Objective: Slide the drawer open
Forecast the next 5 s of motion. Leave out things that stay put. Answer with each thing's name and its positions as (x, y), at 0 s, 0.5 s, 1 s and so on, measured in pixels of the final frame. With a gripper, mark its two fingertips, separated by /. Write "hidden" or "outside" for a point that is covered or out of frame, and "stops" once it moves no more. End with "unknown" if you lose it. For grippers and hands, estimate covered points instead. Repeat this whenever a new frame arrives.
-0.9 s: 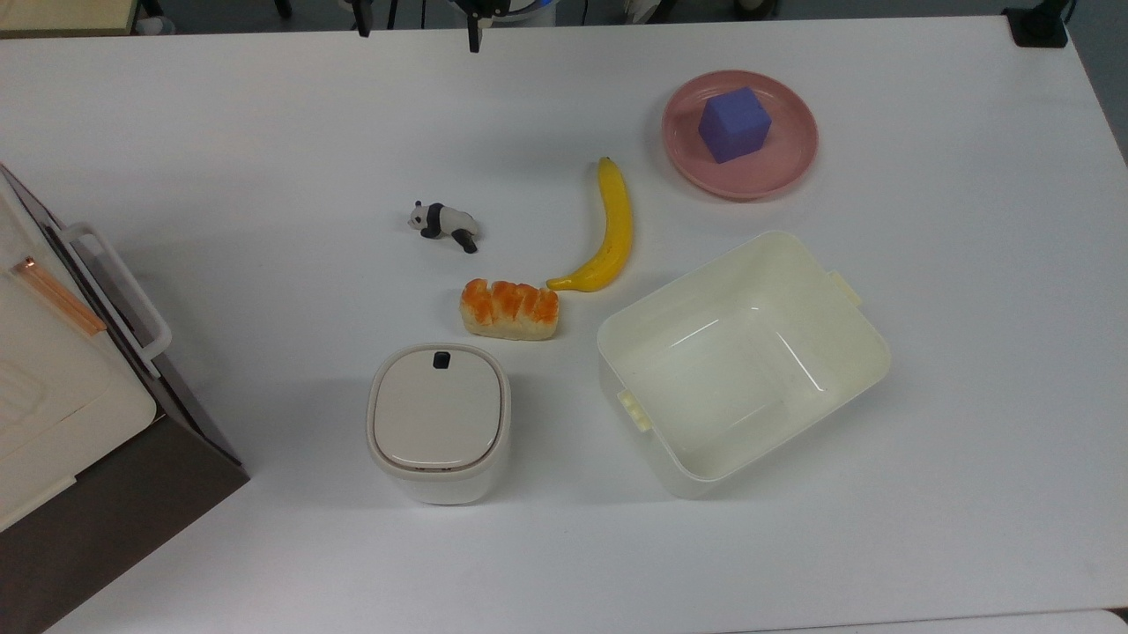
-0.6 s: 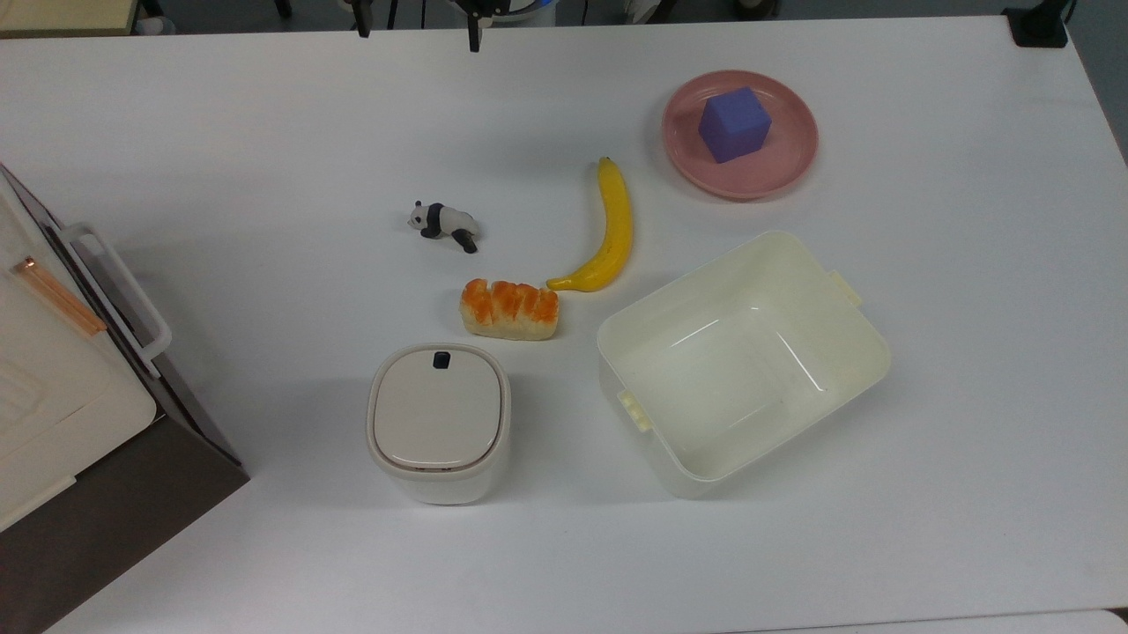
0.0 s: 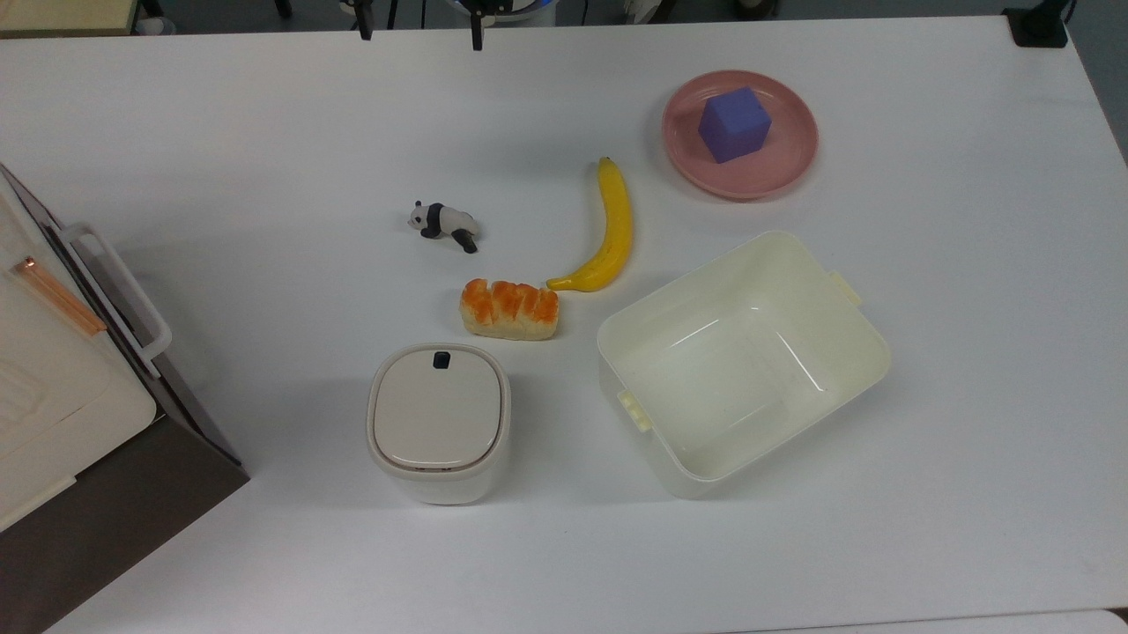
dark wooden drawer with white handle: (60, 326) (60, 326) (60, 326) (60, 326) (60, 326) (60, 326) (61, 326) (64, 325) (79, 316) (107, 299) (129, 286)
gripper: (371, 33)/(472, 42) (316, 55)/(416, 41) (213, 152)/(305, 121) (144, 221)/(236, 192) (90, 260)/(172, 240) (109, 278)/(167, 261) (122, 284)/(142, 278) (124, 284)/(137, 280) (136, 278)/(150, 275) (171, 259)/(184, 256) (193, 248)/(205, 245)

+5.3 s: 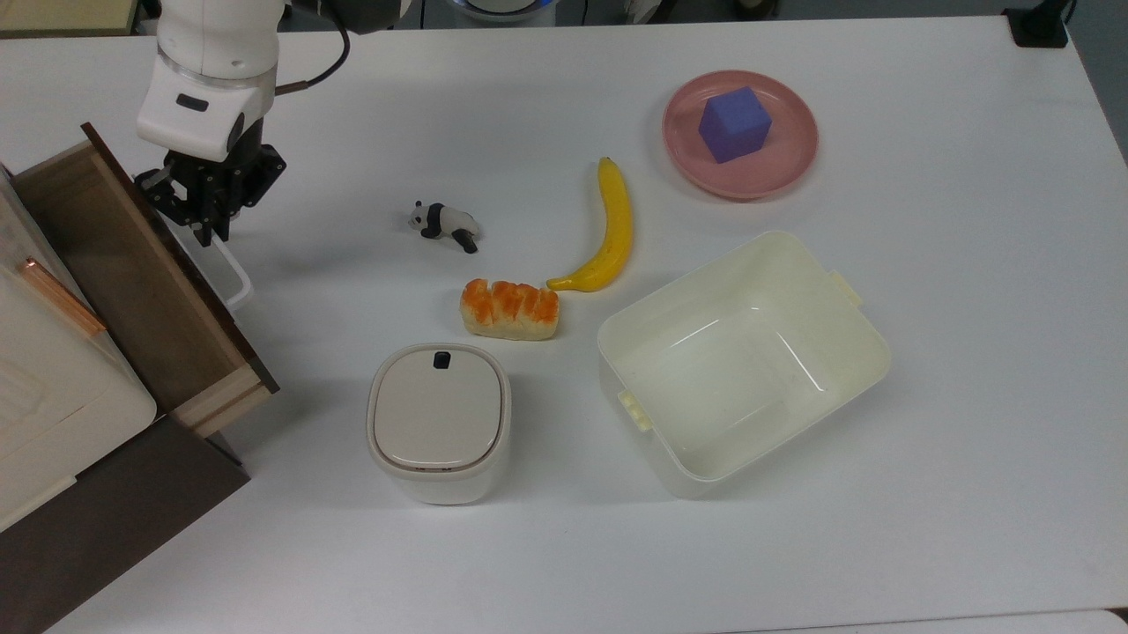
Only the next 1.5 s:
gripper: (206, 242)/(219, 238) (205, 235)/(271, 219) (303, 182)/(401, 179) (391, 75)/(490, 84)

